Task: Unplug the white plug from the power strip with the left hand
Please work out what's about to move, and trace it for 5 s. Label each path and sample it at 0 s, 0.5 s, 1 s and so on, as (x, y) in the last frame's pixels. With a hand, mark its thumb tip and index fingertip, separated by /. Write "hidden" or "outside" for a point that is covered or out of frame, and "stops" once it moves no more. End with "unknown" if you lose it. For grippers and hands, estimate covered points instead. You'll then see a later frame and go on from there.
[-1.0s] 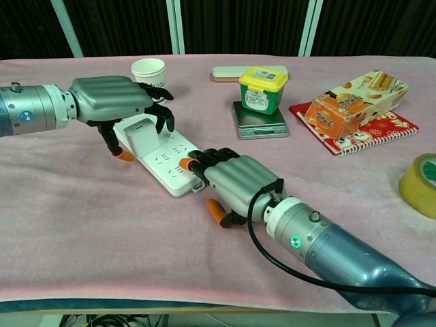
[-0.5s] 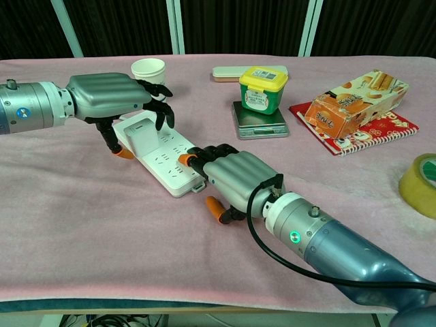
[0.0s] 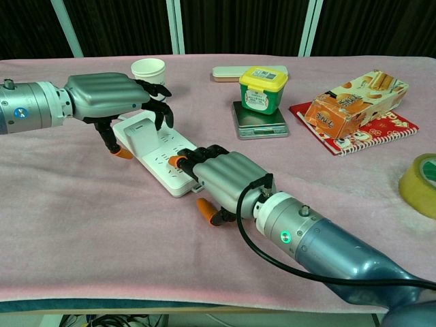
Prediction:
white plug adapter: (142, 138) (142, 138) (142, 138) (142, 138) (142, 138) (143, 138) (144, 138) (146, 137) (148, 136) (153, 131) (157, 128)
white power strip: (163, 153) (163, 153) (163, 153) (163, 153) (163, 153) (164, 153) (165, 153) (167, 152) (169, 151) (172, 148) (175, 146)
left robot hand: (132, 157)/(157, 130) (133, 159)/(159, 132) (130, 160)/(157, 132) (132, 159)/(158, 133) (136, 160)/(160, 138) (138, 161)/(163, 144) (139, 161)/(163, 144) (141, 159)/(165, 142) (142, 157)/(166, 140) (144, 151)/(168, 135) (146, 147)/(172, 131)
right robot hand: (198, 199)/(169, 161) (193, 204)/(165, 166) (193, 203)/(165, 166) (193, 202)/(165, 166) (193, 202)/(165, 166) (195, 201)/(166, 166) (198, 200)/(168, 167) (201, 198)/(171, 166) (203, 198)/(173, 165) (205, 197)/(175, 164) (208, 196)/(177, 163)

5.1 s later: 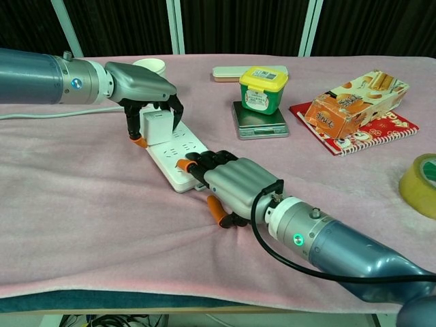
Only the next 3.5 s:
white plug adapter: (158, 127) (157, 122) (152, 102) (115, 81) (48, 110) (36, 155) (44, 166) (44, 166)
left robot hand: (147, 146)/(172, 131) (148, 142)/(172, 122) (147, 126)/(168, 101) (113, 109)/(135, 81) (48, 139)/(71, 110) (27, 183)/(59, 143) (10, 157)/(33, 108) outside
right robot hand: (209, 196)/(177, 163) (211, 198)/(179, 164) (212, 197)/(181, 164) (236, 171)/(206, 134) (327, 118)/(299, 74) (410, 95)/(384, 46) outside outside

